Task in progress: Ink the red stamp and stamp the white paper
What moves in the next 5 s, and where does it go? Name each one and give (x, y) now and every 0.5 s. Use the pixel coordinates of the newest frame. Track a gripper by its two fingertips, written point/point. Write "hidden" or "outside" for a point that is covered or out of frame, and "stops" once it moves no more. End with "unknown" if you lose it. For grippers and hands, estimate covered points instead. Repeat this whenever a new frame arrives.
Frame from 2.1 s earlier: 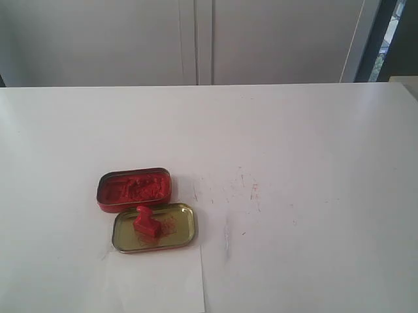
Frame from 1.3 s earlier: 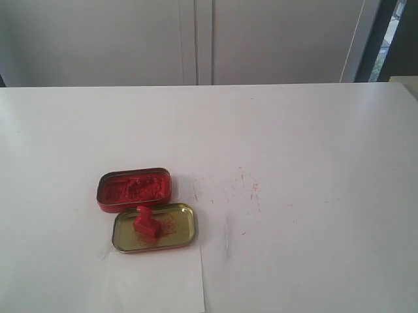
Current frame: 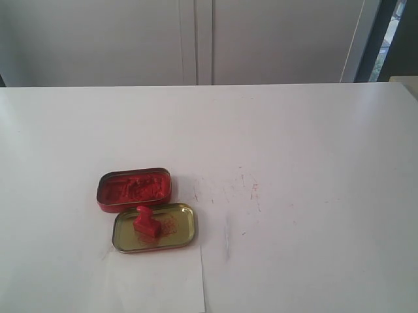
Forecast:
robot's right gripper: outside outside outside outside outside (332, 130)/(332, 130) (240, 136)/(240, 136) (175, 174)/(175, 174) (146, 193)/(146, 192) (142, 211)/(153, 198) (130, 215)/(144, 200)

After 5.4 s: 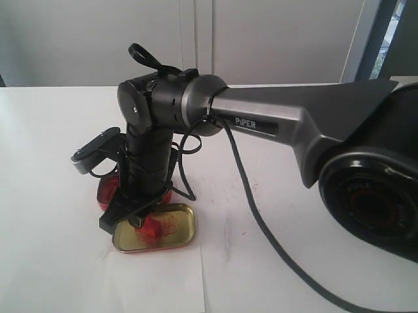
red stamp: (146, 222) (146, 222) (146, 222) (147, 223) (149, 223) (144, 197) (144, 171) (144, 175) (145, 186) stops
robot's right gripper: (134, 227)/(148, 212) (141, 227)/(154, 212) (140, 227)/(152, 212) (140, 227)/(152, 212) (146, 224)/(150, 218) (141, 201)/(146, 195) (141, 157)/(146, 153) (143, 175)/(148, 171) (144, 184)/(149, 179) (144, 183)/(148, 179) (146, 190)/(150, 186)

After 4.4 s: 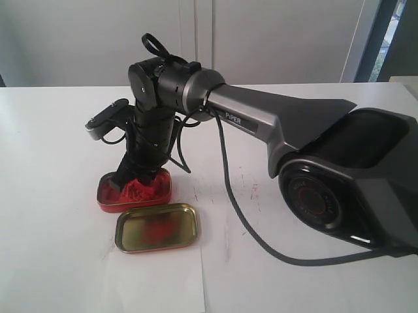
red stamp: (144, 186) (144, 186) (144, 186) (144, 186) (145, 186) (151, 186) (153, 182) (153, 177) (154, 171) (124, 190) (160, 213)
red ink tin: (135, 190) (135, 190) (135, 190) (135, 190) (135, 190) (140, 189) (142, 187) stops
robot's right gripper: (143, 183)/(148, 178) (146, 189)/(150, 185) (146, 195)/(151, 191) (148, 200)/(153, 196) (149, 192)/(153, 187) (152, 187)/(157, 182) (150, 174)/(155, 170) (149, 172)/(154, 168) (154, 174)/(159, 170) (124, 191)/(130, 186) (155, 215)/(160, 210)

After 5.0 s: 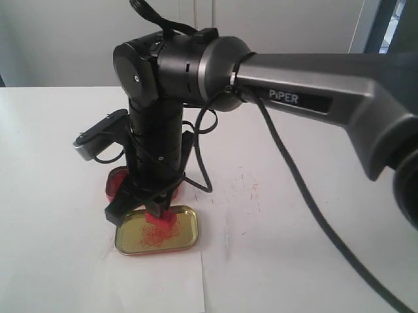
red stamp: (160, 213) (166, 239) (172, 264) (174, 268) (168, 266) (164, 273) (161, 273) (159, 273) stops
robot's right gripper: (155, 215)/(160, 210) (180, 240)/(185, 233) (167, 266)/(173, 258) (166, 271)/(172, 263) (161, 270)/(167, 262) (157, 276)/(162, 269) (153, 277)/(158, 269) (158, 285)/(163, 278) stops

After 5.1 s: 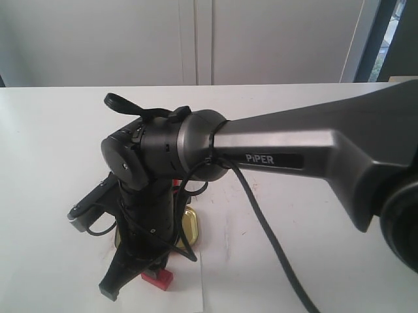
red stamp: (157, 273) (154, 270) (152, 268) (152, 266) (149, 251) (146, 247) (168, 204) (200, 169) (202, 170) (202, 179) (205, 181)
robot's right gripper: (157, 288)/(162, 280) (152, 285)/(157, 277) (147, 277)/(152, 270) (146, 270)/(151, 263) (144, 251)/(150, 244) (138, 251)/(144, 245) (167, 198)/(173, 197) (202, 158)/(206, 162) (197, 165)/(201, 169) (196, 171)/(201, 177) (195, 168)/(204, 180)

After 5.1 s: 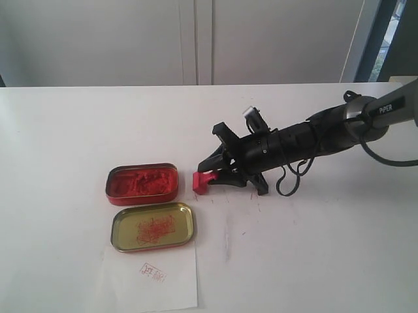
robot's right gripper: (195, 168)/(205, 180) (218, 166)/(229, 177) (229, 173)/(235, 177) (240, 186)/(240, 186) (280, 191)/(280, 191) (323, 202)/(323, 202) (403, 220)/(404, 220) outside outside outside outside

